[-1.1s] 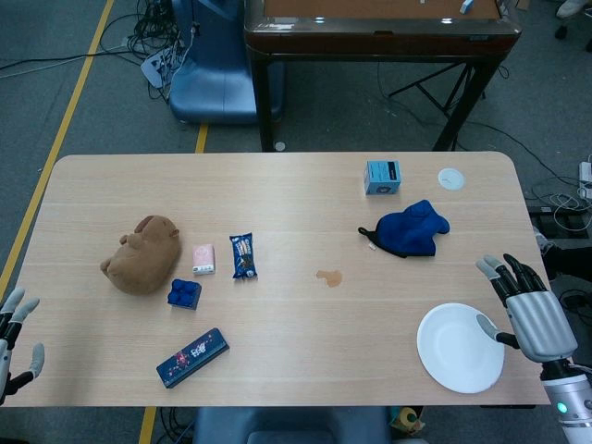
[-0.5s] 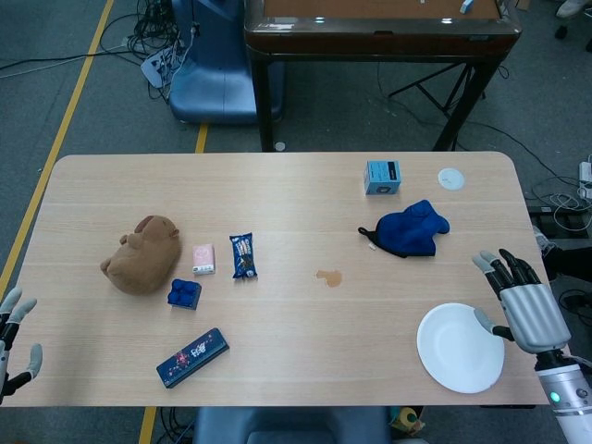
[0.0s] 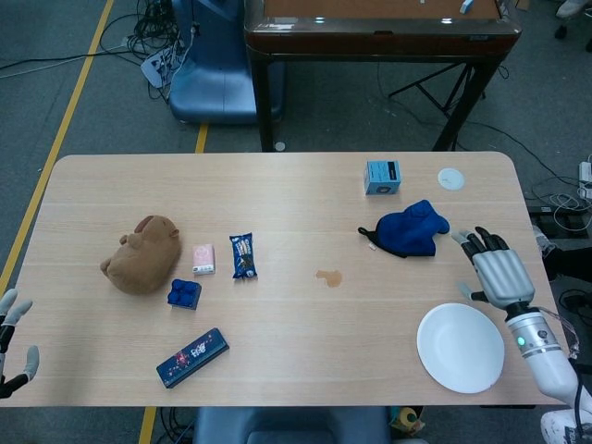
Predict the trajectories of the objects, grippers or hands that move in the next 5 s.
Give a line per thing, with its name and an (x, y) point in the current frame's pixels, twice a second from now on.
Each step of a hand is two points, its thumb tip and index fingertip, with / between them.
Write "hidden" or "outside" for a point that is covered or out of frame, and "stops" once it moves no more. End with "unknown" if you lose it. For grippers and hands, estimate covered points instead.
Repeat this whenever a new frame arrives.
blue cloth: (409, 230) (409, 230) (409, 230) (408, 231) (405, 234) (410, 241) (389, 246) (343, 270) (336, 278) (348, 268) (349, 272)
left robot hand: (33, 349)/(14, 290) (29, 350)/(10, 293) (27, 350)/(6, 293) (23, 350)/(2, 292) (20, 351)/(0, 293) stops
right robot hand: (461, 284)/(453, 235) (447, 263)/(445, 218) (435, 252)/(436, 212) (427, 248)/(428, 211) (418, 249)/(418, 222) (415, 253)/(415, 237) (398, 253)/(395, 231) (350, 276)/(340, 254) (341, 283)/(332, 263) (354, 272)/(348, 253) (342, 287)/(333, 269)

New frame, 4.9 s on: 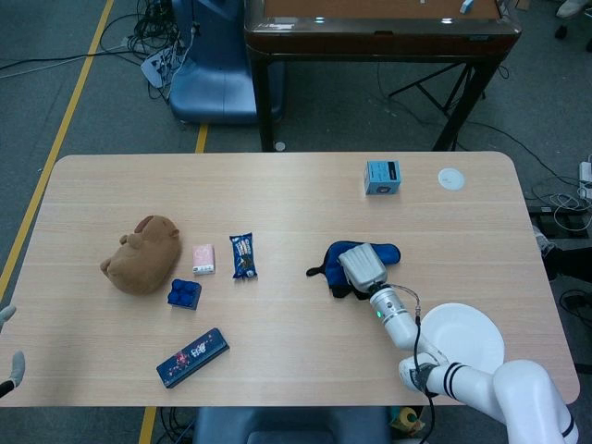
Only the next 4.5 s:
blue cloth: (355, 265) (324, 299) (341, 279) (353, 261) (341, 277) (330, 293) (352, 268) (396, 224) (404, 230) (406, 236)
right robot hand: (348, 280)/(339, 262) (321, 315)/(309, 299) (347, 282)/(339, 264) (359, 266)/(351, 247) (327, 294)/(317, 277) (331, 300)/(319, 281) (362, 267)/(354, 248) (405, 226)/(402, 200) (415, 227)/(414, 193) (414, 236)/(414, 184)

